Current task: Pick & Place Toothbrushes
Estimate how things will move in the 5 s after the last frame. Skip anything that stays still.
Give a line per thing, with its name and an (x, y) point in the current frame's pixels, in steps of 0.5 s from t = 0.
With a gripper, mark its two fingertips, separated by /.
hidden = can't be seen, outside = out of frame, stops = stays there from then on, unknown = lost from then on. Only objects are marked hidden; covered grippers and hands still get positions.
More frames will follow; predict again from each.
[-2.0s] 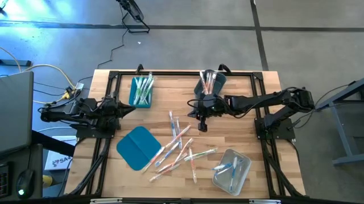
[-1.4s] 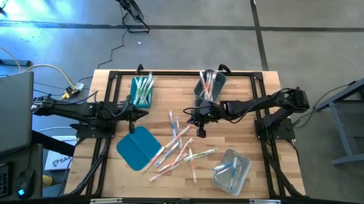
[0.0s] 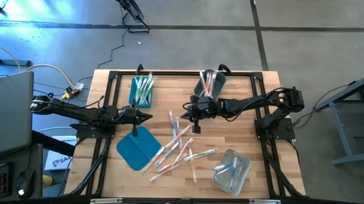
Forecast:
robot's right gripper: (181, 118)/(181, 118) (179, 120)/(179, 120) (181, 125)/(180, 122) (184, 131)/(183, 126) (186, 132)/(185, 127) (186, 132)/(185, 127) (185, 134)/(184, 129) stops

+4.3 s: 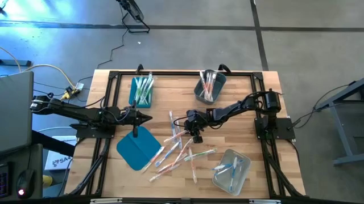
orange wrapped toothbrush: (177, 135) (177, 135) (177, 133) (179, 126) (185, 111) (195, 85) (201, 98) (205, 100) (215, 98) (213, 84) (209, 80)
robot's right gripper: (186, 134)/(185, 130) (186, 134)/(185, 130) (186, 134)/(185, 131) (187, 131)/(187, 130) (195, 113)/(195, 113) (206, 94)/(207, 93) (209, 112)/(209, 111) (211, 112)/(211, 112) (215, 110)/(216, 110) (214, 94)/(214, 93) (208, 86)/(209, 86)

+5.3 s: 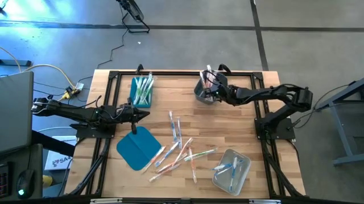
robot's right gripper: (211, 88)/(212, 88) (212, 87)/(213, 87) (209, 88)/(214, 87) (205, 92)/(208, 90) (206, 100)/(207, 99) (207, 100)/(207, 99) (206, 100)/(207, 99) (206, 101)/(207, 100) (206, 101)/(207, 100) (205, 101)/(205, 100) (204, 105)/(204, 104)

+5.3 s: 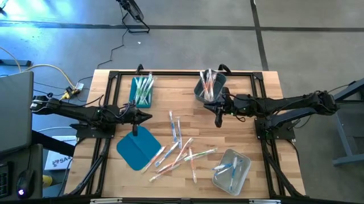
robot's left gripper: (152, 116)/(152, 116) (156, 118)/(156, 118) (158, 115)/(158, 115) (163, 109)/(163, 109) (170, 111)/(170, 111) (174, 111)/(174, 111) (170, 112)/(170, 112) (168, 116)/(168, 116) (172, 117)/(172, 117) (170, 117)/(169, 118) (170, 122)/(167, 127)
robot's right gripper: (204, 106)/(204, 104) (204, 106)/(205, 105) (204, 106)/(205, 105) (204, 106)/(205, 105) (204, 106)/(205, 105) (205, 106)/(205, 105) (205, 107)/(205, 106) (205, 107)/(205, 106) (205, 107)/(206, 106) (207, 114)/(208, 113) (208, 115)/(209, 114)

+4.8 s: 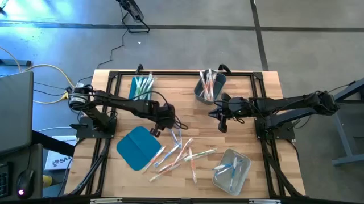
blue wrapped toothbrush: (171, 129) (171, 130) (171, 130) (170, 131) (167, 132) (162, 132) (160, 128) (159, 130) (159, 132) stops
blue wrapped toothbrush: (180, 133) (180, 133) (180, 133) (181, 129) (183, 126) stops
robot's left gripper: (170, 121)/(168, 126) (169, 124)/(167, 129) (170, 125)/(167, 130) (165, 128)/(163, 131) (161, 130)/(161, 131) (154, 130)/(154, 130) (152, 125)/(152, 125) (155, 124)/(155, 124) (164, 124)/(164, 124) (163, 125)/(163, 125) (159, 125)/(158, 128)

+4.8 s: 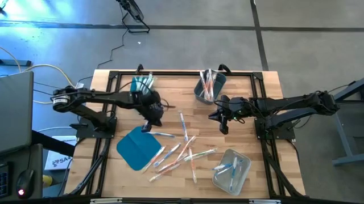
blue wrapped toothbrush: (159, 134) (159, 134) (159, 134) (160, 133) (163, 129) (171, 121) (179, 112) (187, 103) (187, 98) stops
robot's left gripper: (162, 126)/(161, 127) (159, 128)/(157, 133) (156, 130)/(154, 136) (155, 131)/(154, 135) (155, 133)/(154, 133) (163, 123)/(163, 123) (180, 115)/(180, 115) (183, 107)/(183, 107) (183, 103)/(183, 103) stops
robot's right gripper: (209, 117)/(209, 116) (209, 115)/(209, 114) (209, 115)/(209, 114) (209, 115)/(209, 114) (209, 118)/(209, 117) (212, 117)/(212, 116) (214, 115)/(214, 114) (211, 113)/(211, 112) (202, 107)/(202, 106) (200, 110)/(200, 109) (200, 107)/(201, 105)

